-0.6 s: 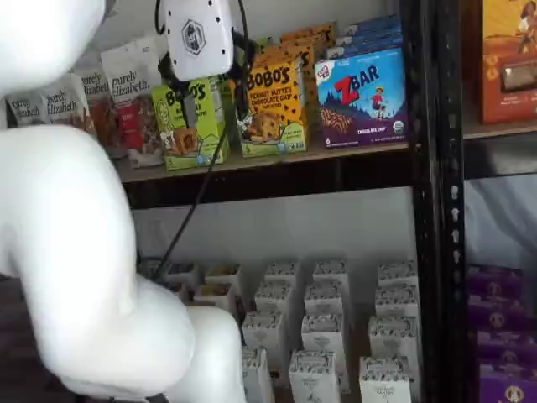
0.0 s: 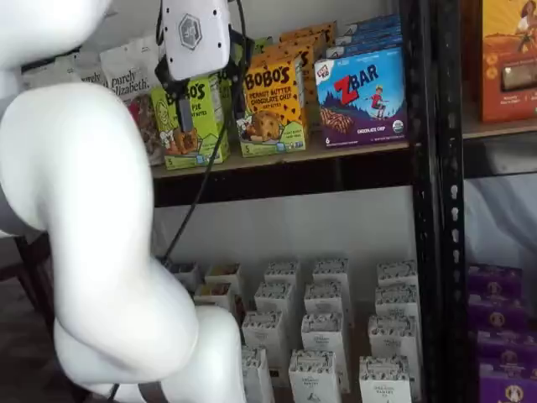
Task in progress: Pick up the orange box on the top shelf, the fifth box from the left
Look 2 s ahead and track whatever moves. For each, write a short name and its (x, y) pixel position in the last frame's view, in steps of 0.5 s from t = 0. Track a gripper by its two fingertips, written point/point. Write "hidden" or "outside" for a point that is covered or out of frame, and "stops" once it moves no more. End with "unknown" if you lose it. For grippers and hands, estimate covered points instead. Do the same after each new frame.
gripper: (192, 128)/(240, 117) (196, 115)/(241, 107) (206, 111)/(249, 102) (210, 102)/(251, 94) (217, 82)/(256, 74)

